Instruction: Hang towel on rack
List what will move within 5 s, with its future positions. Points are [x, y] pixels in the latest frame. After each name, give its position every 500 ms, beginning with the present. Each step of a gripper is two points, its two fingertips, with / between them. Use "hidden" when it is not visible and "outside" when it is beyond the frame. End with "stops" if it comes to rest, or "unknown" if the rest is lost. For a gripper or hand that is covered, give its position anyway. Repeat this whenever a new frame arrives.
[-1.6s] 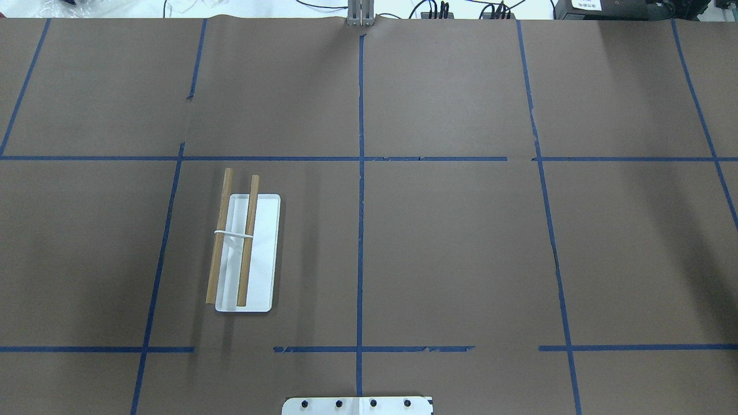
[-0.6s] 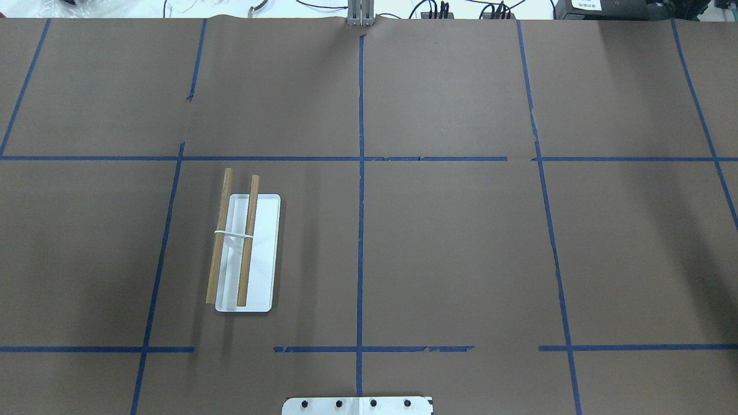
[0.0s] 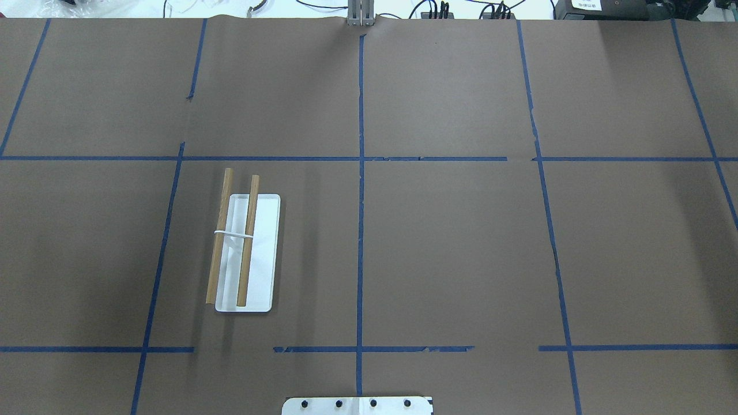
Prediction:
purple towel: hidden hidden hidden hidden hidden hidden hidden [438, 134] [400, 126] [348, 117] [321, 119]
robot's left gripper: outside outside outside outside outside outside outside [47, 93]/[81, 89] [170, 117]/[201, 100] [213, 102]/[247, 77] [265, 96]/[296, 62]
robot's right gripper: outside outside outside outside outside outside [615, 98]/[616, 98] [484, 99]/[485, 99] [396, 79]/[397, 80] [340, 70]/[342, 70] [318, 70]/[319, 70]

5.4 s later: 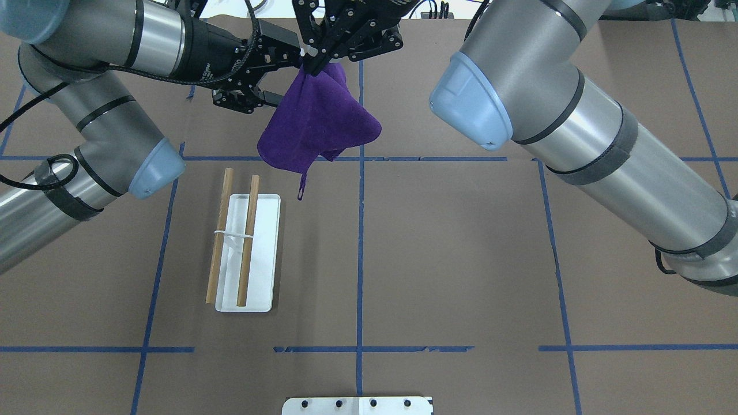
purple towel: [316, 120] [313, 121] [309, 122] [286, 138] [304, 175] [261, 218] [230, 234] [226, 234] [235, 237] [242, 240] [241, 240]
robot's left gripper: [287, 101]/[315, 69] [299, 100]/[317, 81] [309, 92]/[310, 91] [307, 96]/[308, 95] [305, 125]/[306, 124] [240, 191]/[240, 190] [173, 206]/[173, 206] [162, 204]/[162, 204] [150, 205]/[154, 202] [85, 197]/[99, 192] outside/[1, 161]
robot's right gripper: [310, 69]/[311, 70] [307, 69]/[308, 69] [305, 68]/[308, 69] [315, 73]/[349, 85] [374, 75]/[425, 94] [400, 62]/[450, 83] [442, 49]/[488, 73] [473, 51]/[517, 74] [492, 49]/[535, 73] [538, 52]/[580, 76] [651, 77]/[695, 88]

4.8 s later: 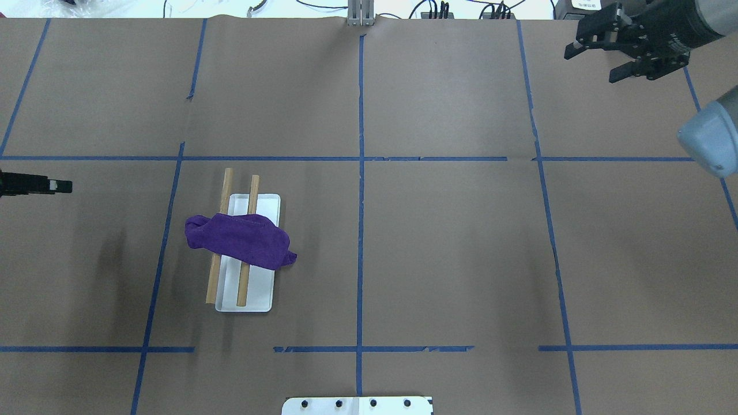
robot's left gripper: [23, 173]/[42, 176] outside outside outside outside outside outside outside outside outside outside
robot's right gripper: [605, 63]/[648, 81] [726, 103]/outside outside outside outside outside outside outside outside outside outside

